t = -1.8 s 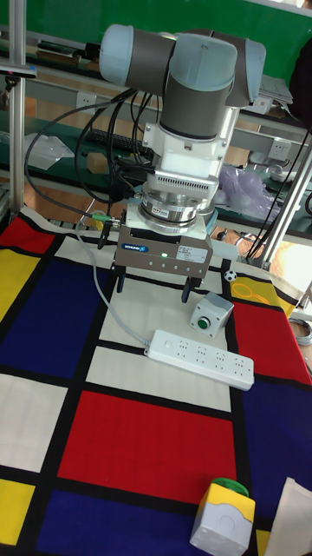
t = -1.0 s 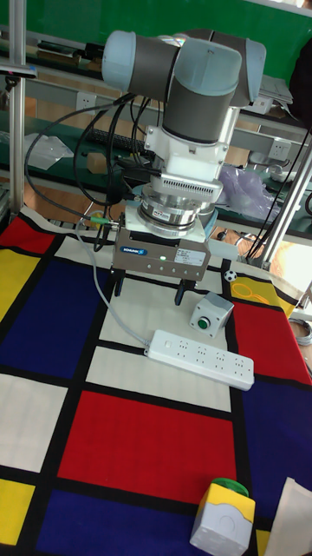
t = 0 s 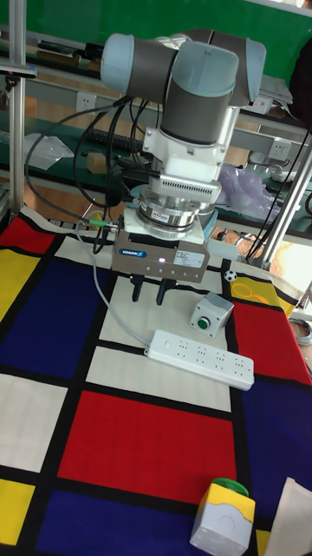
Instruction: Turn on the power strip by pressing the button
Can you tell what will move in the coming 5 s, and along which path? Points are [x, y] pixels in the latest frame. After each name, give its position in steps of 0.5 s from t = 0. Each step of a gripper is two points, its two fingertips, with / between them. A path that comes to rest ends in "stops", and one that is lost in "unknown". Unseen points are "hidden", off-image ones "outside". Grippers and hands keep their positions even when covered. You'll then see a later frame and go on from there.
robot gripper: [135, 300]/[159, 304] [130, 297]/[149, 301] [127, 295]/[142, 299] [135, 297]/[150, 300] [145, 301]/[162, 304] [145, 303]/[166, 307] [145, 306]/[170, 309] [143, 315]/[172, 319] [140, 330]/[172, 335] [137, 344]/[173, 352] [129, 355]/[165, 362]

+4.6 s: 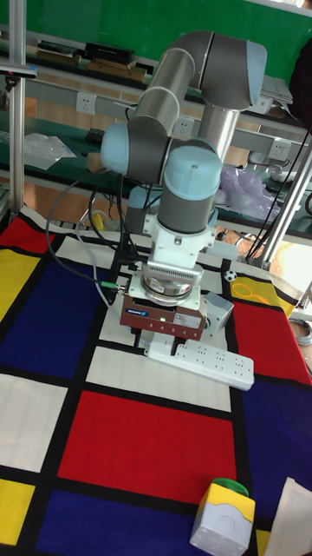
robot gripper: [136, 347]/[173, 355] [127, 357]/[164, 364] [118, 367]/[155, 373] [112, 373]/[150, 378] [123, 362]/[159, 369] [132, 353]/[166, 361] [135, 353]/[169, 361] [137, 351]/[171, 359] [136, 342]/[169, 350] [135, 333]/[168, 341] [136, 333]/[168, 342]

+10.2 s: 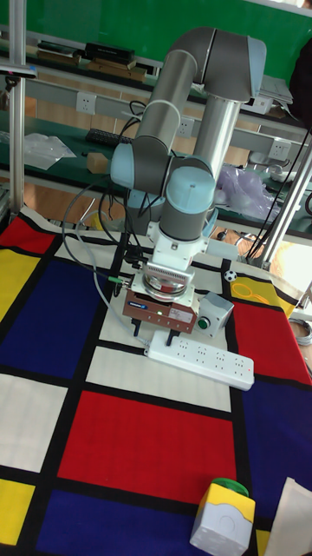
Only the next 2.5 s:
robot gripper: [136, 335]/[168, 345] [140, 334]/[173, 343] [144, 332]/[178, 341] [150, 337]/[182, 344] [157, 344]/[187, 349] [163, 350]/[191, 354]

